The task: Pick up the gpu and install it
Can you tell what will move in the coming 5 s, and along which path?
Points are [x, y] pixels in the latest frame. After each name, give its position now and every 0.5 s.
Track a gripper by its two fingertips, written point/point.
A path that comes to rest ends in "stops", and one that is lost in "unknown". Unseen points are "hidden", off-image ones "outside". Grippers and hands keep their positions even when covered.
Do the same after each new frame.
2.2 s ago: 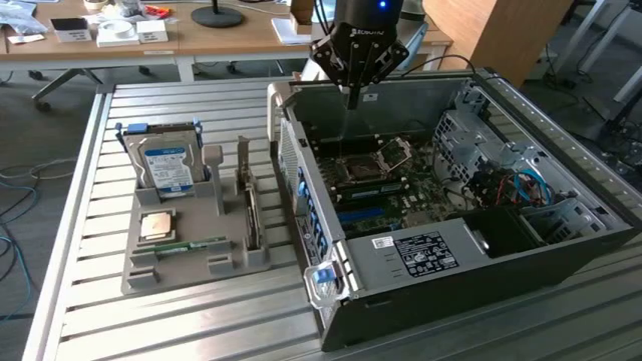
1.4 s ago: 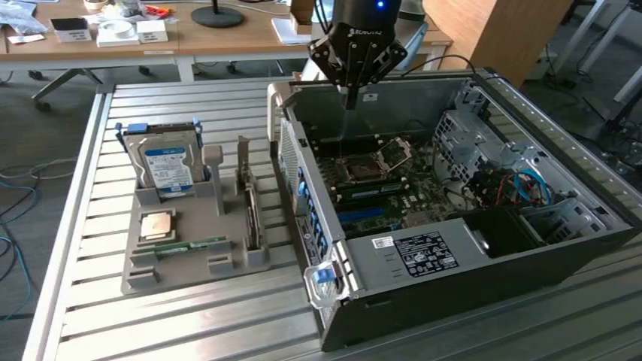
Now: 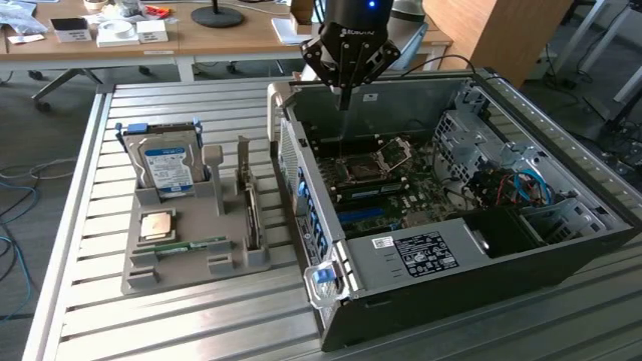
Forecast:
gripper: [342, 106]/[341, 106] [339, 106]/[339, 106] [336, 106]/[336, 106] [333, 107]/[333, 107] [330, 107]/[330, 107] [328, 107]/[328, 107] [325, 107]/[325, 107] [322, 108]/[321, 108] [317, 108]/[317, 108] [313, 108]/[313, 108] [309, 109]/[308, 109]

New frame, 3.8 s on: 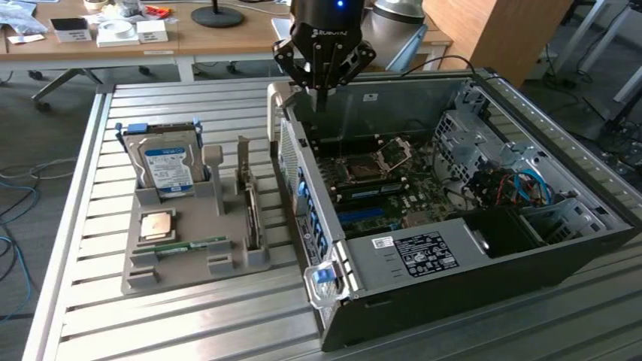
gripper: [319, 108]/[319, 108] [315, 108]/[314, 108] [310, 109]/[310, 109] [306, 109]/[306, 109] [303, 109]/[302, 109] [299, 110]/[298, 110] [293, 110]/[293, 110] [288, 110]/[288, 111] [283, 111]/[283, 111] [278, 111]/[278, 111] [273, 112]/[272, 112]

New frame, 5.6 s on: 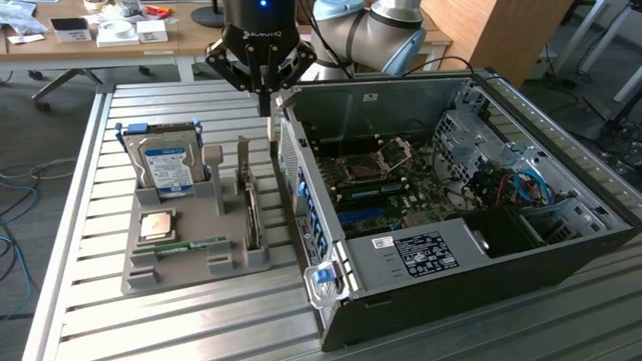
gripper: [265, 112]/[265, 112] [259, 113]/[258, 113] [252, 113]/[251, 113] [245, 114]/[245, 114] [240, 114]/[240, 114] [240, 114]/[239, 114] [240, 115]/[239, 115] stops

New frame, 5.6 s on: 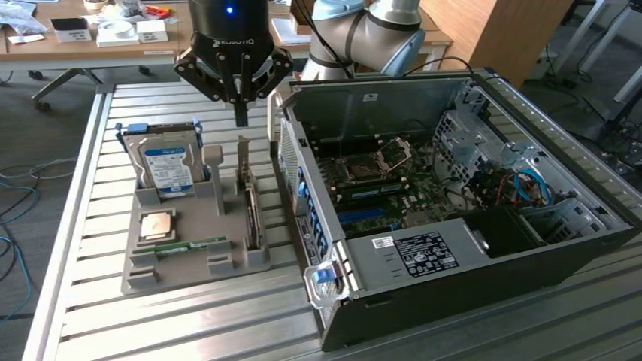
gripper: [242, 122]/[241, 122] [242, 124]/[241, 124] [242, 126]/[242, 126] [243, 127]/[242, 127] [242, 129]/[242, 129] [242, 130]/[241, 130] [240, 132]/[239, 132] stops

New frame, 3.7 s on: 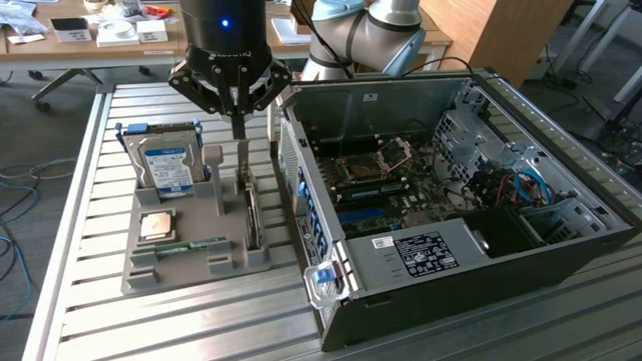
gripper: [239, 134]/[239, 134] [239, 135]/[239, 135] [239, 135]/[239, 135] [239, 136]/[239, 136] [239, 137]/[239, 137] [239, 137]/[239, 138] [239, 137]/[239, 138] [242, 137]/[236, 138] [250, 137]/[228, 138] [255, 136]/[224, 138] [255, 139]/[224, 142]

